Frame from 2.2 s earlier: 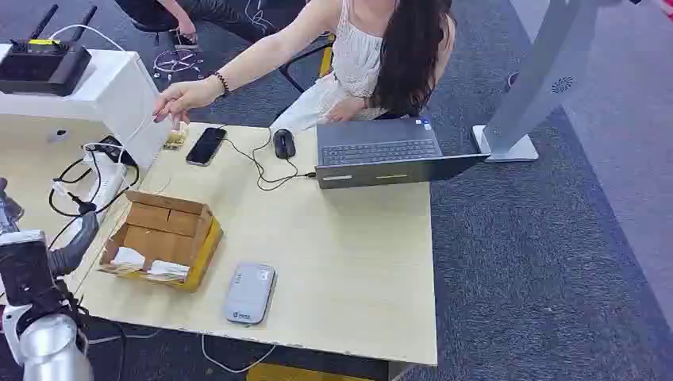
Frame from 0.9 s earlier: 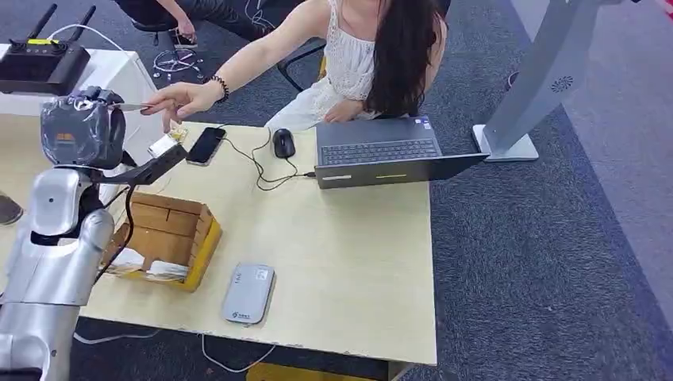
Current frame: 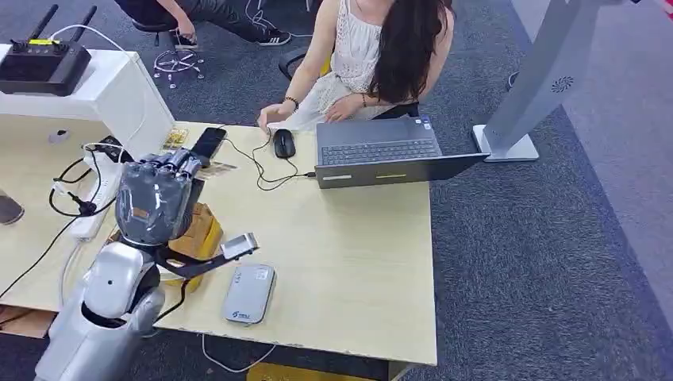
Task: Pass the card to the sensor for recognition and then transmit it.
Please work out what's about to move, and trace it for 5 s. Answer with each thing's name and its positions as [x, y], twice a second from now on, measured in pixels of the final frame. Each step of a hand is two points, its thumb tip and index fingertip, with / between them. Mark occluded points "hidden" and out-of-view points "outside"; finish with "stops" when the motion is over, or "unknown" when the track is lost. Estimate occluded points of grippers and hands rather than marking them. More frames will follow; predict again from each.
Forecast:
pale printed ID card: [217, 168] [244, 215] [254, 259] [249, 270] [249, 269] [224, 218] [196, 149] [215, 141] [234, 132] [243, 136] [245, 146]
five-fingered robot hand: [200, 178]/[205, 162] [233, 217]/[239, 206] [245, 259]/[250, 248] [241, 269]/[246, 259] [242, 269]/[247, 258] [215, 219]/[217, 208] [176, 160]/[175, 142] [182, 169]/[176, 132] [188, 178]/[177, 122] [188, 237]/[184, 172] [184, 308]/[190, 243]
human hand, with bead bracelet on the left: [268, 128]/[265, 134] [272, 143]/[266, 147] [271, 142]/[266, 147] [271, 143]/[267, 148] [271, 143]/[267, 148] [264, 136]/[262, 143] [251, 123]/[250, 134] [246, 120]/[242, 128] [240, 117]/[235, 123] [255, 114]/[249, 120] [278, 112]/[273, 118]

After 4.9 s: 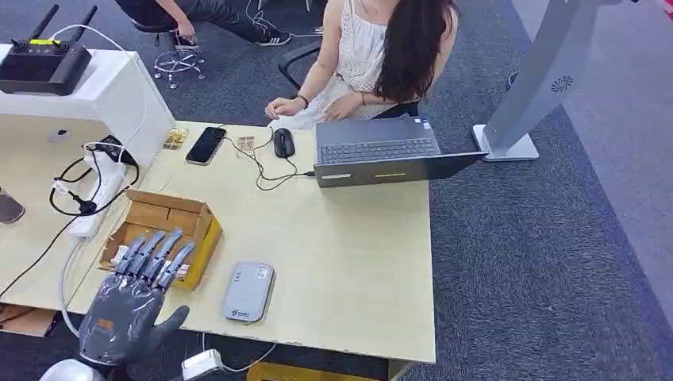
yellow patterned card: [128, 259] [128, 259] [128, 259] [128, 259] [128, 259] [128, 259] [128, 259] [129, 259] [132, 259] [139, 219] [164, 191]
five-fingered robot hand: [185, 309]/[192, 244] [178, 304]/[178, 239] [170, 298]/[164, 235] [163, 295]/[153, 234] [157, 294]/[144, 235] [157, 293]/[144, 235] [158, 286]/[151, 245] [156, 278]/[154, 254] [150, 270]/[149, 257] [135, 224]/[128, 214] [139, 205]/[124, 181]
human hand, with bead bracelet on the left: [278, 112]/[273, 118] outside outside outside outside outside outside outside outside [333, 101]/[333, 112] [304, 109]/[302, 118]

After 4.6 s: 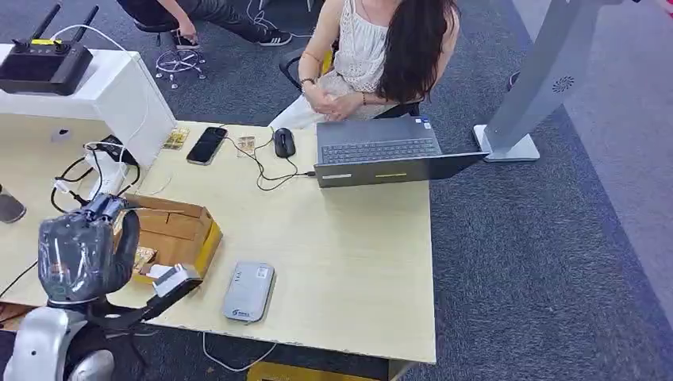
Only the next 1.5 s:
yellow patterned card: [141, 208] [170, 187] [198, 166] [227, 144]
five-fingered robot hand: [131, 213]/[123, 203] [141, 203]/[124, 175] [151, 194]/[125, 148] [161, 185]/[126, 120]
human hand, with bead bracelet on the left: [333, 101]/[333, 112] [297, 111]/[294, 120] [260, 121]/[254, 128] [223, 132]/[214, 136]

